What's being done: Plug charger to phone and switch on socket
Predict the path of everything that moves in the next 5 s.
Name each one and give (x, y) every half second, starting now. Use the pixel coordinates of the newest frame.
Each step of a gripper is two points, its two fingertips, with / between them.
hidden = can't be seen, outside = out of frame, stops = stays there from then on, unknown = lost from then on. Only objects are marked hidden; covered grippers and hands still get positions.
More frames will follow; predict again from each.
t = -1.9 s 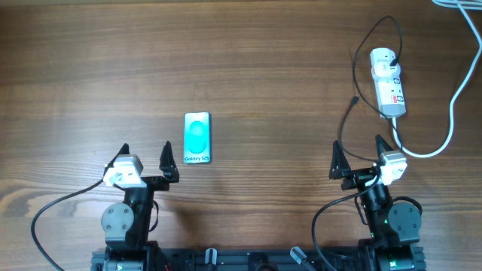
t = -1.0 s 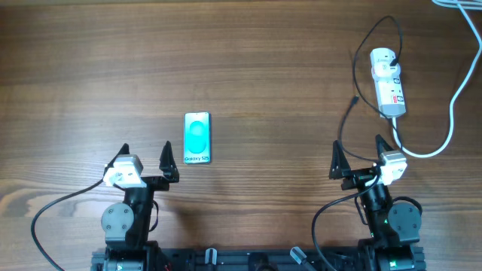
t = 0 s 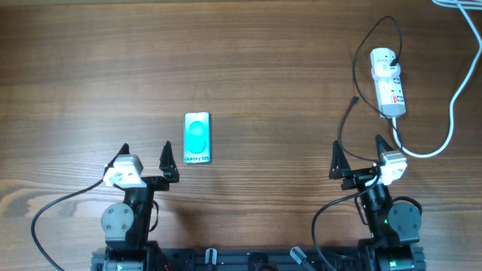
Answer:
robot's left gripper: (128, 144)/(167, 142) (126, 145)/(164, 142) (130, 130)/(169, 123) (134, 119)/(173, 106) (162, 133)/(199, 126) (176, 141)/(211, 137) (177, 155)/(210, 150) (176, 152)/(210, 149) (176, 145)/(210, 142) (183, 148)/(204, 146) (186, 150)/(205, 144)

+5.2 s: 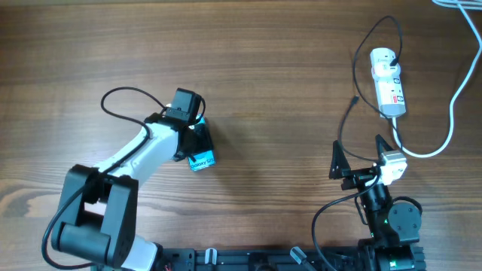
blue Galaxy S25 phone: (196, 144) (202, 154) (200, 150) (204, 146) (207, 143) (213, 140) (234, 139) (255, 139) (255, 139) (255, 139) (252, 134)
robot's left gripper: (189, 153)/(209, 147) (194, 161)/(213, 155) (193, 156)/(214, 149) (193, 146)/(214, 138) (197, 147)/(217, 138) (211, 150)/(230, 140) (231, 153)/(248, 140) (249, 150)/(261, 132) (250, 150)/(262, 131) (250, 150)/(262, 131) (249, 144)/(261, 126)

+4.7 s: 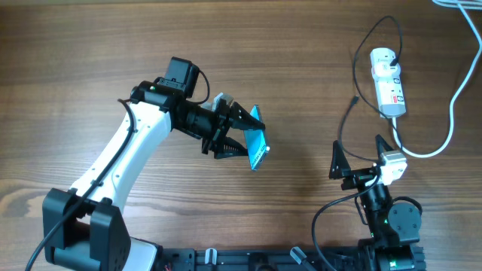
blue Galaxy S25 phone: (255, 139) (250, 132) (246, 126) (243, 121) (240, 113) (247, 111) (255, 112) (256, 112) (255, 119) (245, 126) (240, 133)
robot's left gripper: (251, 150)/(262, 131) (245, 142)/(258, 125) (240, 137)/(254, 121) (241, 134)/(255, 119) (236, 122)/(248, 103) (239, 120)/(250, 100) (251, 125)/(264, 107) (250, 124)/(263, 106) (246, 128)/(265, 102) (180, 144)/(212, 122) (205, 147)/(231, 115)
robot's right gripper: (336, 142)/(376, 136) (336, 142)/(376, 136) (331, 146)/(330, 147) (306, 134)/(323, 140) (259, 139)/(285, 131) (247, 123)/(266, 119) (251, 119)/(257, 118) (255, 117)/(256, 117) (250, 121)/(250, 121) (251, 135)/(251, 136) (248, 138)/(248, 139)

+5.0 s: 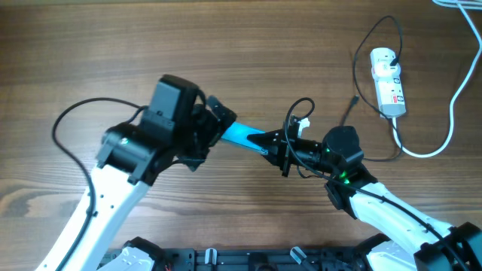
blue Galaxy S25 phone: (240, 133) (245, 125) (247, 123) (249, 121) (251, 114) (250, 119) (238, 120) (225, 121) (219, 122) (221, 123) (223, 125)
robot's left gripper: (205, 147)/(231, 115) (226, 131)/(244, 107) (237, 119)/(247, 106) (237, 120)/(246, 107) (242, 109)/(243, 108) (242, 114)/(242, 112) (229, 116)/(230, 115) (222, 113)/(223, 112) stops
robot's right gripper: (248, 138)/(248, 139) (250, 128)/(250, 129) (252, 124)/(252, 125) (252, 124)/(251, 125) (255, 118)/(254, 120) (256, 121)/(255, 124) (258, 128)/(256, 157) (258, 144)/(280, 152) (327, 104)/(357, 127) (324, 130)/(324, 130) (305, 144)/(305, 144)

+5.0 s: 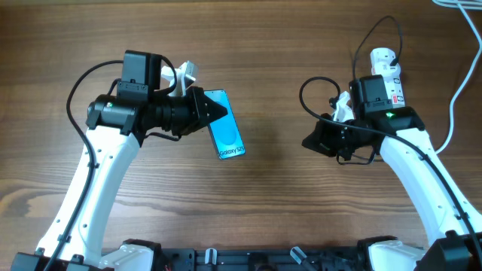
blue Galaxy S25 phone: (223, 125) (223, 125) (223, 125) (223, 125) (216, 125) (197, 126) (178, 127) (187, 115) (194, 98) stops
black charger cable plug: hidden hidden hidden hidden hidden hidden hidden (252, 165) (222, 156) (212, 148) (209, 142)
robot's left gripper: (224, 113)/(225, 113) (224, 113)/(225, 113) (224, 113)/(225, 113) (224, 113)/(225, 113) (223, 113)/(224, 113) (224, 104)/(225, 103) (176, 117)/(176, 117) (179, 114)/(180, 113) (201, 83)/(201, 83) stops
robot's right gripper: (305, 144)/(305, 144) (331, 119)/(351, 130) (341, 98)/(359, 108) (346, 98)/(354, 101) (332, 102)/(333, 102) (286, 122)/(286, 121) (279, 158)/(284, 156) (271, 167)/(271, 167) (230, 161)/(230, 160) (212, 147)/(212, 147) (212, 151)/(212, 151)

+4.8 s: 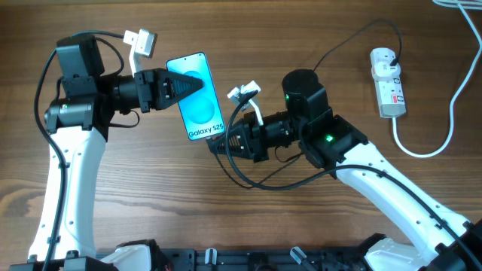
blue Galaxy S25 phone: (196, 96) (192, 93) (188, 90) (186, 89) (186, 89) (186, 89) (185, 88) (186, 89) (184, 88) (192, 91) (193, 99)
black charger cable plug: (210, 143) (208, 141) (206, 139) (204, 136) (203, 132) (203, 135) (203, 134) (203, 134) (201, 133) (207, 137) (212, 145)
robot's left gripper: (201, 83)/(201, 83) (191, 76)/(191, 76) (191, 76)/(191, 76) (191, 76)/(191, 76) (191, 76)/(191, 76) (191, 76)/(191, 76) (191, 75)/(191, 76) (191, 75)/(191, 76) (190, 76)/(190, 76) (199, 84)/(199, 84) (200, 94)/(200, 94)
robot's right gripper: (211, 147)/(211, 147) (210, 146)/(210, 146) (207, 147)/(207, 146) (206, 141)/(206, 141) (204, 138)/(204, 138) (205, 142)/(205, 141) (205, 140)/(205, 139) (205, 141)/(205, 140) (203, 137)/(203, 137) (209, 142)/(209, 142) (213, 146)/(213, 145)

